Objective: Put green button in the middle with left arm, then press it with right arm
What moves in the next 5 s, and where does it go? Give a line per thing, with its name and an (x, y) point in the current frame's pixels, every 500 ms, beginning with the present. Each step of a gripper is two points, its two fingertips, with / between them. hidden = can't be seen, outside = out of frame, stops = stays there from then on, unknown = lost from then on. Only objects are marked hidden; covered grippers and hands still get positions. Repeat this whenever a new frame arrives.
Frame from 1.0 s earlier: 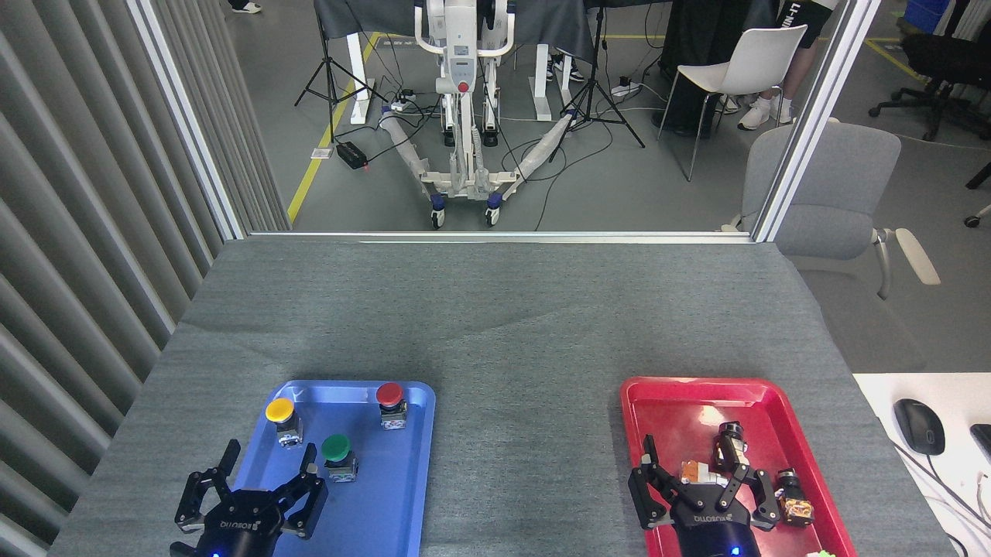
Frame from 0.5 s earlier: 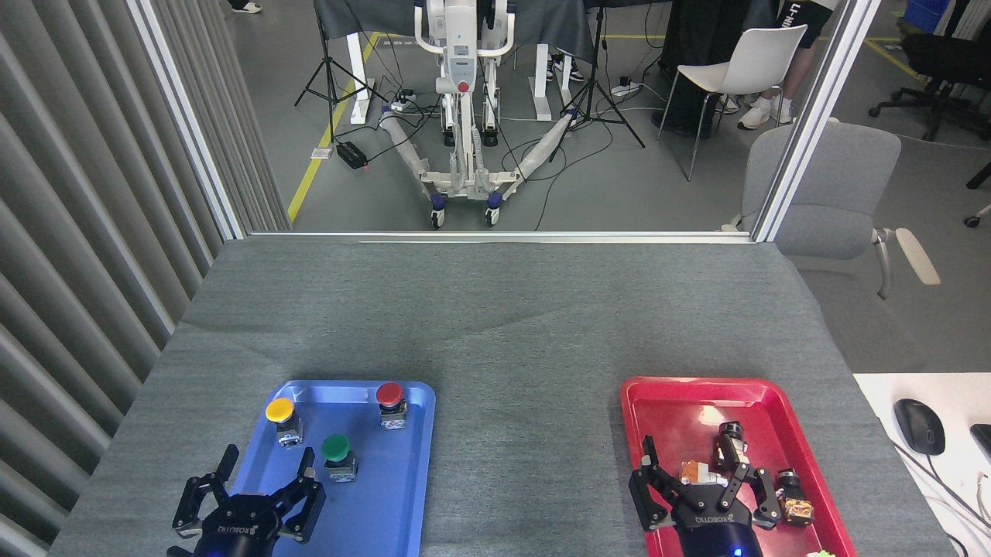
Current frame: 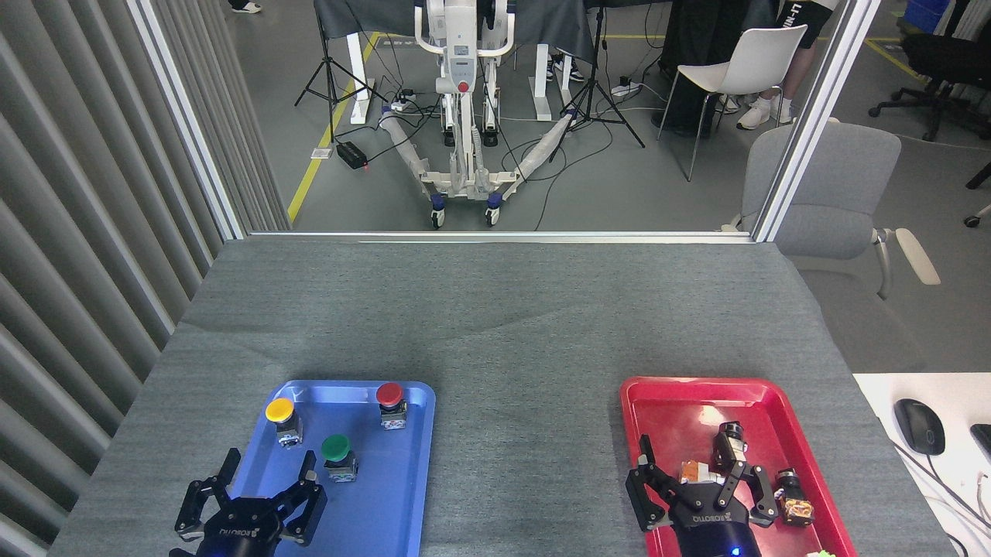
green push button: (339, 458) (339, 458) (339, 458) (339, 458) (339, 458) (338, 458) (333, 455) (336, 450) (373, 431) (508, 416) (523, 451)
robot's left gripper: (235, 447)/(304, 447) (261, 459)/(327, 464) (277, 476)/(341, 479) (313, 470)/(373, 473) (299, 462)/(360, 459) (323, 450)/(344, 449) (334, 450)/(338, 450) (334, 450)/(339, 450) (362, 408)/(366, 409) (530, 408)/(532, 410) (519, 441)/(532, 449)

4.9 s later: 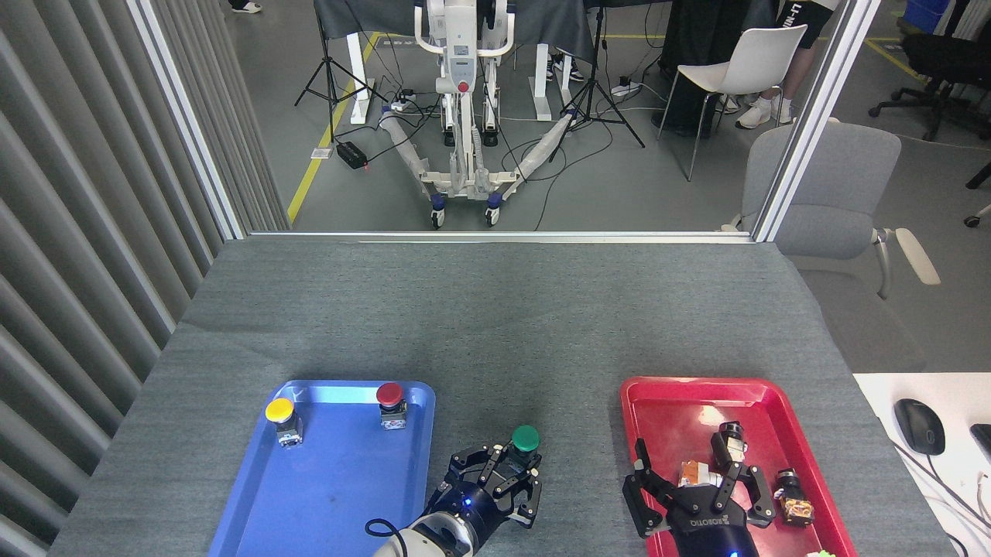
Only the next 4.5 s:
robot's left gripper: (526, 441)/(530, 443) (504, 432)/(554, 462) (379, 409)/(441, 424) (263, 462)/(327, 456) (248, 460)/(314, 455) (248, 465)/(313, 459) (239, 449)/(305, 443) stops
robot's right gripper: (712, 437)/(642, 443) (710, 438)/(640, 444) (693, 438)/(633, 442) (617, 427)/(617, 427) (569, 422)/(569, 422) (534, 433)/(534, 433) (530, 446)/(530, 446) (569, 400)/(537, 406) (681, 440)/(613, 445) (714, 449)/(642, 452)

